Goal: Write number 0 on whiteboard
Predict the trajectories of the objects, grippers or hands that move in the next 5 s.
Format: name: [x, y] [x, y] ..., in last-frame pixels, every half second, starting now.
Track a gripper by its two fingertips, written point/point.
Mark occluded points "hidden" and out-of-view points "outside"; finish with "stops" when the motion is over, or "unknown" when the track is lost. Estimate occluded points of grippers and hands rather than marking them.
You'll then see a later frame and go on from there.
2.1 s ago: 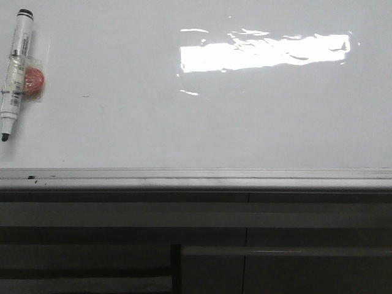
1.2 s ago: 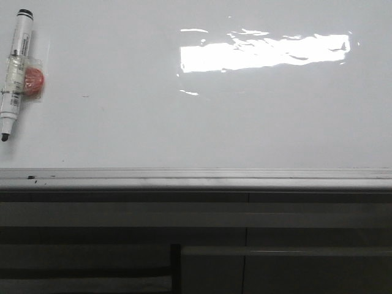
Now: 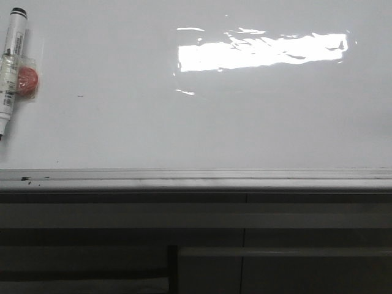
white marker with red magnet: [12, 74] [19, 75] [18, 75] [18, 75] [18, 75] [18, 75] [22, 71] [52, 39] [122, 4] [157, 2] [160, 3]
left gripper: outside outside outside outside outside [26, 109]/[13, 98] [29, 106]/[14, 92] [56, 79]/[39, 63] [116, 32]/[100, 16] [144, 30]/[128, 10] [147, 41]/[128, 16]

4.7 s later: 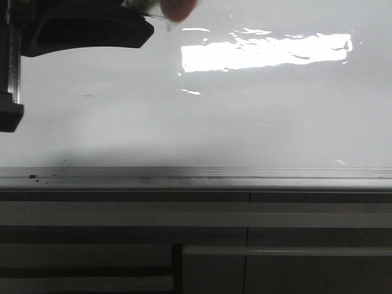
white marker with red magnet: [160, 2] [160, 4] [164, 1] [202, 20] [235, 1] [246, 18] [236, 20] [224, 23] [233, 59] [247, 83] [244, 39]
left gripper: [148, 37]/[130, 15] [147, 43]/[127, 17] [140, 15]/[126, 0] outside outside outside outside outside outside outside outside
right gripper: outside outside outside [206, 7]/[217, 1] outside [252, 7]/[262, 1] [237, 11]/[248, 4] [221, 15]/[233, 7] [227, 51]/[243, 39] [241, 76]/[259, 60] [242, 29]/[257, 18]

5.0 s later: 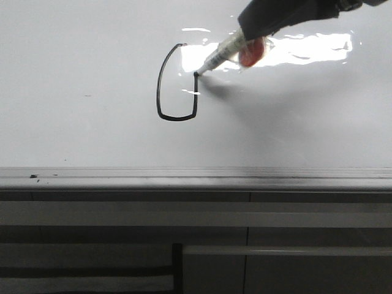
white marker with red magnet: [244, 39] [233, 6] [224, 29] [193, 46] [150, 48] [129, 48] [125, 41] [99, 33] [24, 38] [29, 81] [44, 85]
left gripper: outside outside outside [96, 122]/[79, 71] [104, 116]/[87, 65] [108, 114]/[91, 63] [104, 104]/[88, 66] [86, 90]/[68, 64] [31, 80]/[12, 45] [36, 120]/[33, 61] [51, 122]/[55, 64]
right gripper: [242, 29]/[257, 18] [236, 1]/[248, 0] [227, 13]/[243, 8] [193, 28]/[212, 21] [146, 29]/[168, 23] [123, 23]/[146, 18] outside outside outside outside outside

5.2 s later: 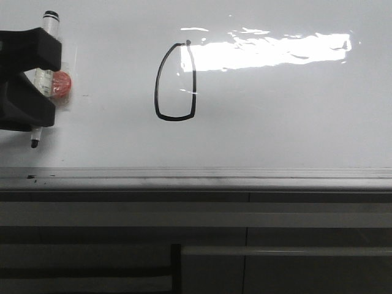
white marker with red magnet: [46, 78] [48, 83] stops
left gripper: [54, 115]/[60, 56] [61, 123]/[72, 72] [75, 125]/[79, 82] [69, 85]/[52, 39] outside outside outside outside outside outside outside

